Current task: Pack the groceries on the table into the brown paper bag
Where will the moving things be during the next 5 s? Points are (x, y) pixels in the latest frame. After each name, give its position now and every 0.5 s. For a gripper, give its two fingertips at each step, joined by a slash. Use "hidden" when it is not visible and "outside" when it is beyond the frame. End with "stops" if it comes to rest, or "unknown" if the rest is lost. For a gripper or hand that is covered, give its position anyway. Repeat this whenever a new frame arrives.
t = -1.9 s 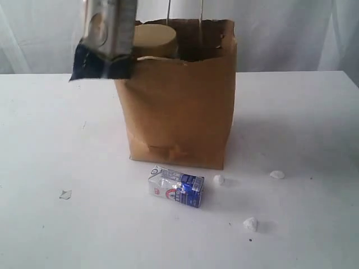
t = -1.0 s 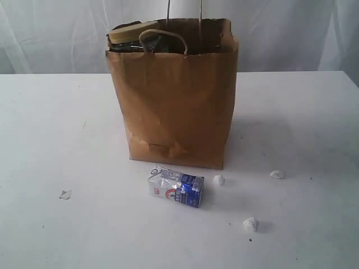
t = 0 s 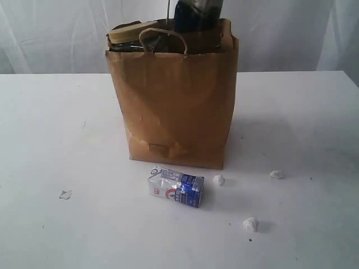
dark blue and white food packet: (198, 14) (208, 35) (211, 36) (208, 35) (200, 34) (188, 34) (183, 35) (177, 39) stops
robot's right gripper: outside (194, 10)/(211, 1) (198, 10)/(215, 4) (194, 16)/(208, 4) (191, 20)/(204, 6) (188, 43)/(199, 31) (187, 43)/(201, 30) (187, 39)/(202, 28) outside (241, 12)/outside (266, 152)/(266, 152)

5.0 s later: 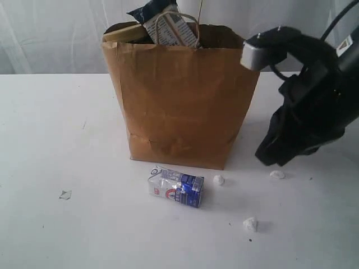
blue and white milk carton: (176, 187) (176, 187) (176, 187) (176, 187) (176, 187) (173, 158) (158, 52) (163, 1) hidden (235, 8) (233, 13)
robot's right gripper: (262, 157)/(262, 157) (196, 204)/(196, 204) (168, 198)/(173, 189) (167, 197)/(180, 170) (170, 200)/(180, 182) (172, 190)/(181, 169) (154, 60)/(172, 36) outside outside outside (225, 21)/(248, 10)

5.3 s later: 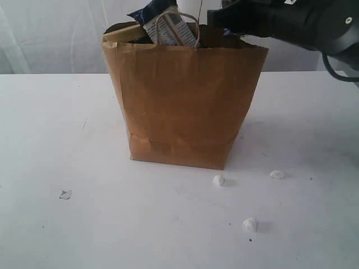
dark blue and white food packet: (177, 39) (176, 39) (174, 40) (175, 44) (178, 49) stops
blue and white milk carton: (231, 16) (221, 18) (215, 22) (216, 25) hidden hidden hidden hidden hidden hidden hidden
robot's right gripper: (223, 8)/(248, 5) (203, 26)/(227, 22) (204, 25)/(227, 21) (202, 16)/(234, 10) outside (318, 72)/(318, 72) (322, 158)/(323, 158) (280, 188)/(280, 188) (242, 234)/(254, 221) (246, 231)/(258, 219) (241, 224)/(253, 212)

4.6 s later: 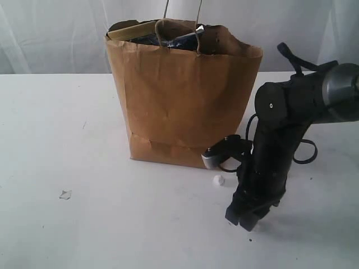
small white garlic-like lump: (254, 226) (254, 226) (252, 231) (243, 174) (199, 24) hidden hidden hidden hidden hidden hidden
robot's right gripper: (245, 230)/(257, 217) (242, 228)/(254, 216) (260, 244)/(262, 241) (249, 185)/(251, 184) (201, 36)/(203, 35) outside outside outside (325, 18)/(327, 18) outside outside

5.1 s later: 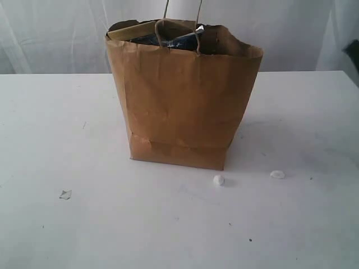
small white oval lump: (277, 174) (277, 174) (277, 174) (277, 174) (278, 176) (282, 156) (305, 64) hidden hidden hidden hidden
robot's right gripper: outside (318, 173)/(318, 173) (273, 165)/(275, 164) (268, 160)/(282, 151) (269, 176)/(279, 166) (284, 156)/(285, 156) (309, 66)/(310, 66) outside outside (282, 7)/(285, 4) (234, 138)/(251, 136)

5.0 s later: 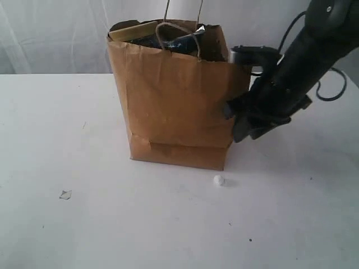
small white round lump: (219, 180) (219, 180) (219, 180) hidden hidden hidden (219, 177) (194, 181) (228, 42) (254, 16) hidden
robot's right gripper: (234, 138)/(251, 136) (221, 153)/(240, 147) (238, 130)/(260, 122) (255, 165)/(278, 156) (219, 161)/(236, 149) (212, 186)/(227, 175) (219, 183)/(223, 180) (198, 179)/(200, 178) (208, 69)/(210, 68) (259, 18)/(262, 18) (233, 17)/(235, 16)

